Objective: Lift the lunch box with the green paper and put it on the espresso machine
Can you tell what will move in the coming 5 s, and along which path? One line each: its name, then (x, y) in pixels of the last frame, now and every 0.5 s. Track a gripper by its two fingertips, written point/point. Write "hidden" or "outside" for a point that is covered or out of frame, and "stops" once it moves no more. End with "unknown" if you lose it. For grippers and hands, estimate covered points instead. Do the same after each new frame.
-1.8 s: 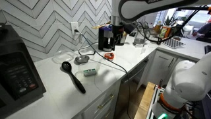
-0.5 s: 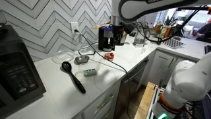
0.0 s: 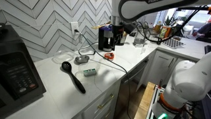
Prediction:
clear lunch box with green paper: (89, 69) (89, 69) (89, 69) (89, 69) (89, 70) (89, 70) (89, 69) (91, 64) (100, 53) (111, 50) (123, 47)
gripper: (118, 44)/(113, 50) (118, 44)/(113, 50) (118, 44)/(113, 50) (115, 51)/(110, 56) (106, 54)/(103, 59) (100, 57)/(97, 62) (96, 63)/(95, 65) (95, 58)/(95, 59) (112, 45)/(111, 46) (131, 45)/(130, 45) (133, 44)/(132, 44)

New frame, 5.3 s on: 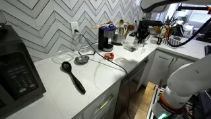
clear lunch box with green paper: (131, 45) (131, 45) (127, 45) (126, 45) (122, 43) (117, 42) (114, 43) (112, 43) (110, 43) stops
gripper: (140, 44)/(139, 44) (141, 44)/(139, 43) (135, 46)/(133, 45) (132, 46)/(131, 46) (128, 45)/(127, 44) (122, 47)/(121, 46) (119, 46)/(118, 45) (117, 46)/(116, 45) (114, 45)/(113, 44) (111, 45)/(111, 44) (112, 46)/(111, 44)

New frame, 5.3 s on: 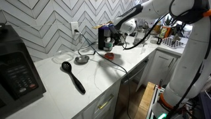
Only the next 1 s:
gripper: (113, 47)/(110, 43) (115, 45)/(111, 39) (123, 45)/(116, 40)

